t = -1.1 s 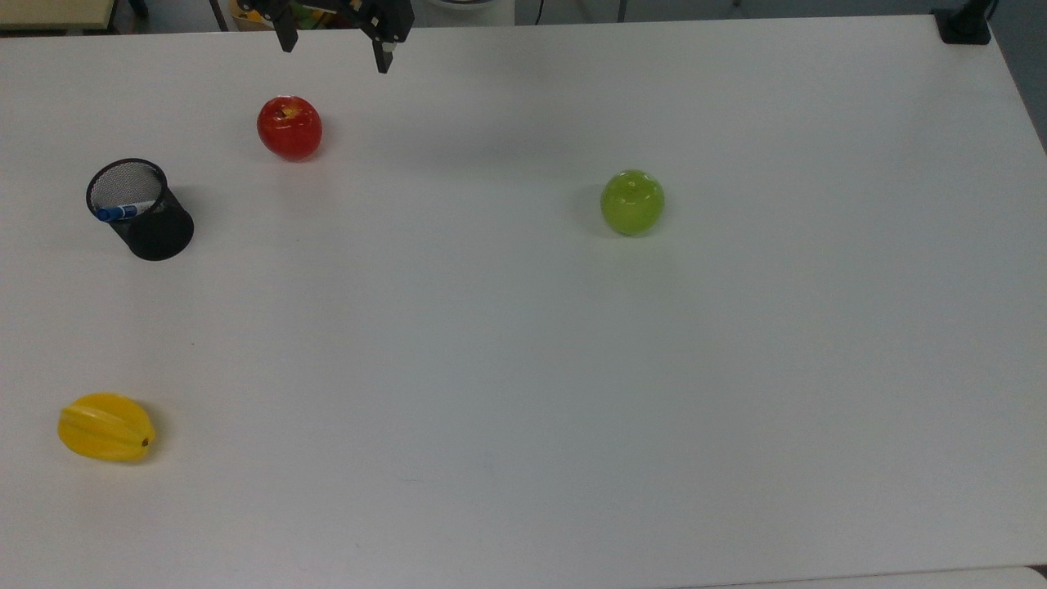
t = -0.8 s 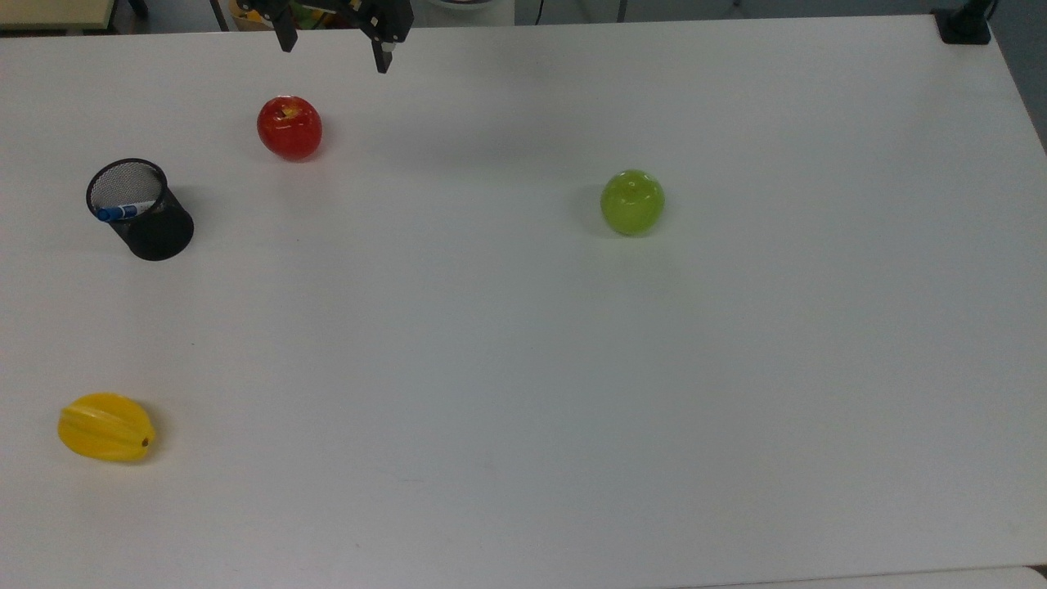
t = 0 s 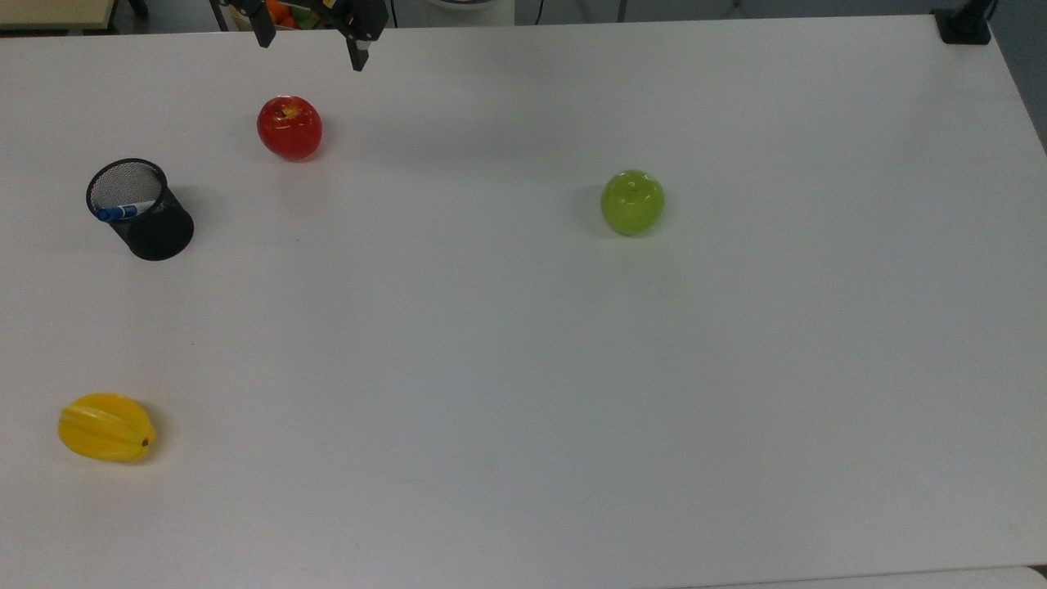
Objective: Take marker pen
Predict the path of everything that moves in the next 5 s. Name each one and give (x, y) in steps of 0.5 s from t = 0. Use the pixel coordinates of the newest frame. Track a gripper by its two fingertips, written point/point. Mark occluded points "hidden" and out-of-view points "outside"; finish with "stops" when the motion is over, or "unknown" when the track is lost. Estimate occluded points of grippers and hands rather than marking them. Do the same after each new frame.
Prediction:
blue and white marker pen: (137, 208) (137, 208) (137, 208) (137, 208) (137, 208) (137, 208) (140, 211) (132, 210) (106, 193) (131, 178) (223, 180)
gripper: (274, 48)/(357, 67) (242, 54)/(324, 75) (113, 99)/(192, 126) (42, 143)/(115, 166) (60, 187)/(118, 206) (85, 220)/(134, 235) (104, 232)/(121, 236) (100, 232)/(114, 236) (67, 206)/(82, 210) (80, 181)/(98, 184) (186, 190)/(204, 191)

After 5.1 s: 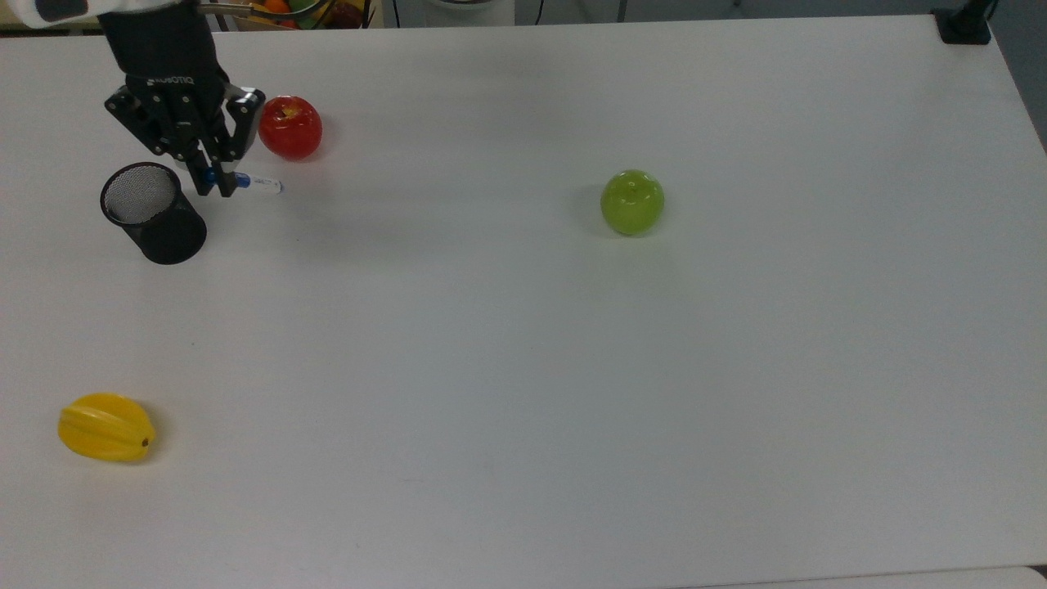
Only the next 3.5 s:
blue and white marker pen: (245, 182) (322, 191) (432, 193) (466, 198) (485, 201) (489, 209) stops
gripper: (208, 191)/(226, 192) (291, 205)/(309, 205) (409, 221)/(426, 220) (453, 242)/(468, 241) (481, 249)/(495, 248) (464, 252)/(521, 248) (408, 224)/(484, 231) (308, 89)/(391, 101)

